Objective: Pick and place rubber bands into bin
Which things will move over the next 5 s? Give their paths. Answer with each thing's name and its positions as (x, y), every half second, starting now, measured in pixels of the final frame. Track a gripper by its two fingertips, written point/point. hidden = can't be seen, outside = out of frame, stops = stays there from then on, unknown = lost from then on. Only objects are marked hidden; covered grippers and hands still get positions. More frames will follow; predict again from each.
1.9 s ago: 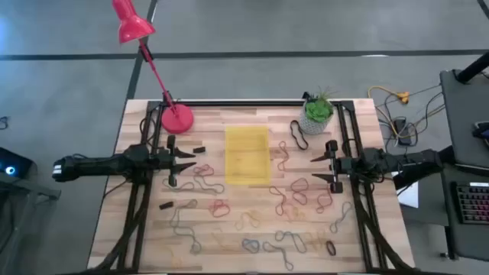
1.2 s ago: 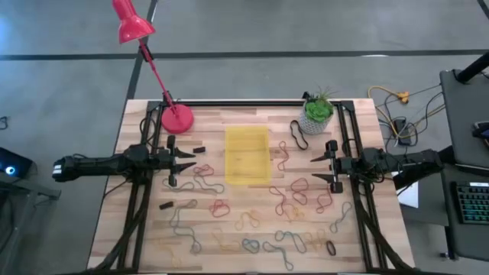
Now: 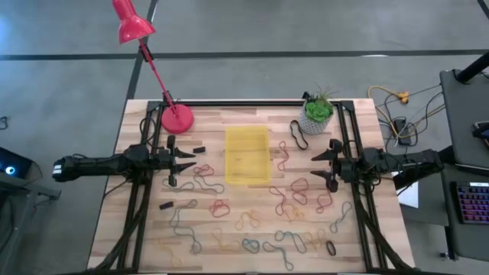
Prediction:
large black rubber band: (299, 134) (299, 134) (299, 134) (299, 134) (299, 134) (299, 134) (299, 134) (299, 134) (287, 134) (273, 132) (260, 132)
robot's right gripper: (309, 172)/(309, 161) (317, 173)/(313, 163) (323, 135)/(318, 136) (311, 129)/(311, 129) (305, 161)/(313, 156) (297, 161)/(304, 156) (297, 152)/(305, 146) (295, 149)/(301, 144) (297, 150)/(298, 149) (276, 137)/(276, 137) (249, 142)/(251, 140)

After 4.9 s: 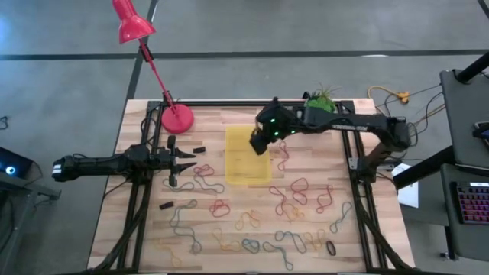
large black rubber band: (261, 131) (255, 135) (249, 139) stops
robot's left gripper: (197, 159)/(197, 164) (197, 157)/(197, 163) (189, 138)/(187, 140) (194, 147)/(194, 150) (194, 158)/(196, 163) (202, 143)/(202, 153) (198, 145)/(198, 154) (196, 145)/(196, 154) (198, 147)/(198, 148) (228, 125)/(228, 125) (243, 143)/(243, 148)
robot's right gripper: (252, 139)/(253, 138) (243, 151)/(248, 145) (250, 146)/(256, 138) (251, 145)/(256, 138) (257, 147)/(262, 139) (267, 151)/(271, 142) (270, 158)/(273, 149) (269, 158)/(272, 149) (267, 155)/(271, 147) (272, 139)/(277, 131) (282, 139)/(288, 131)

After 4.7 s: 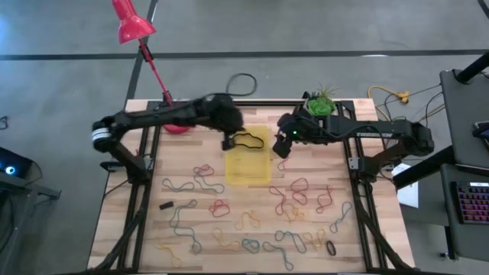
red rubber band: (283, 156) (283, 156) (283, 156) (283, 156) (283, 156) (284, 155) (285, 151) (252, 151) (243, 153) (242, 154) (241, 156)
robot's left gripper: (243, 129)/(243, 130) (238, 139)/(238, 148) (220, 136)/(224, 145) (212, 143)/(215, 152) (212, 143)/(215, 152) (212, 143)/(215, 152) (216, 141)/(218, 150) (215, 139)/(218, 148) (206, 144)/(209, 154) (206, 160)/(207, 169) (205, 161)/(206, 170)
robot's right gripper: (275, 136)/(281, 127) (285, 147)/(290, 139) (288, 162)/(295, 159) (282, 154)/(289, 152) (284, 155)/(287, 154) (289, 152)/(289, 152) (285, 146)/(285, 146) (266, 117)/(266, 117) (260, 131)/(260, 131) (262, 142)/(268, 135) (261, 144)/(268, 136)

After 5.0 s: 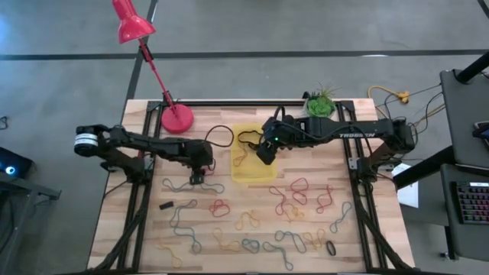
red rubber band: (203, 170) hidden hidden hidden (247, 154) (247, 154) (247, 154) (247, 154) (247, 154) (247, 154) hidden
grey-green rubber band: (209, 184) (209, 184) (209, 184) (209, 183) (209, 183) (209, 183) (209, 183) (209, 183) (209, 183) (213, 176) hidden
robot's left gripper: (205, 161)/(206, 170) (207, 171)/(207, 172) (230, 139)/(230, 139) (251, 136)/(251, 136) (237, 136)/(237, 144) (204, 166)/(202, 174) (211, 182)/(207, 189) (211, 185)/(208, 192) (210, 187)/(209, 190) (213, 178)/(213, 178) (242, 150)/(242, 150)
robot's right gripper: (261, 144)/(268, 136) (262, 144)/(269, 136) (264, 141)/(271, 132) (271, 143)/(278, 134) (274, 143)/(280, 133) (270, 142)/(277, 133) (270, 143)/(277, 134) (270, 143)/(277, 134) (272, 144)/(279, 135) (273, 147)/(280, 138) (277, 147)/(283, 138)

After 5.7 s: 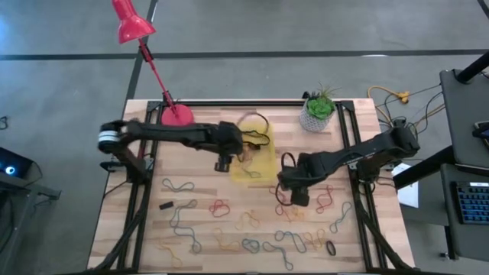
red rubber band: hidden hidden hidden hidden (294, 182) hidden hidden (246, 163) stops
small black rubber band: (166, 205) (166, 205) (166, 205) (166, 205) (166, 205) (166, 205) (166, 205) (166, 205) hidden hidden (238, 160)
robot's left gripper: (235, 144)/(233, 154) (213, 139)/(214, 150) (202, 146)/(205, 156) (208, 144)/(211, 153) (210, 144)/(213, 153) (213, 144)/(216, 154) (188, 167)/(189, 177) (163, 195)/(164, 205) (166, 198)/(168, 208) (181, 197)/(181, 197) (234, 163)/(234, 163)
robot's right gripper: (297, 189)/(299, 178) (301, 202)/(302, 191) (300, 202)/(301, 193) (300, 193)/(301, 190) (285, 182)/(285, 182) (265, 142)/(265, 141) (256, 163)/(258, 153) (258, 161)/(262, 149) (258, 159)/(262, 147) (258, 159)/(262, 147) (276, 151)/(281, 138)

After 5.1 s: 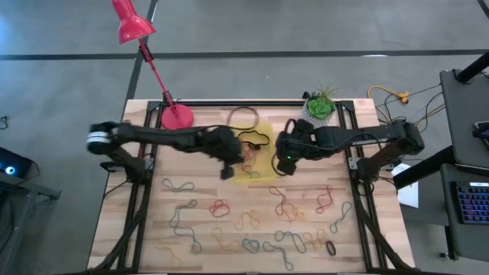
small black rubber band: (238, 160) (255, 163) (255, 163) (255, 163) (255, 163) (255, 163) (255, 163) hidden (255, 163) stops
red rubber band: (325, 200) (325, 200) (325, 200) (325, 200) (323, 200) (321, 199) hidden (249, 158) stops
robot's left gripper: (244, 160)/(244, 160) (252, 154)/(251, 163) (245, 150)/(246, 159) (241, 150)/(241, 159) (239, 151)/(240, 160) (237, 151)/(238, 160) (218, 151)/(218, 161) (187, 170)/(188, 179) (182, 178)/(184, 186) (181, 179)/(183, 187) (199, 186)/(199, 186)
robot's right gripper: (282, 151)/(287, 139) (308, 182)/(314, 168) (326, 190)/(337, 183) (324, 196)/(334, 190) (316, 197)/(319, 194) (291, 185)/(291, 185) (264, 153)/(265, 151) (253, 173)/(257, 164) (257, 189)/(262, 179) (257, 188)/(262, 178) (256, 184)/(262, 175)

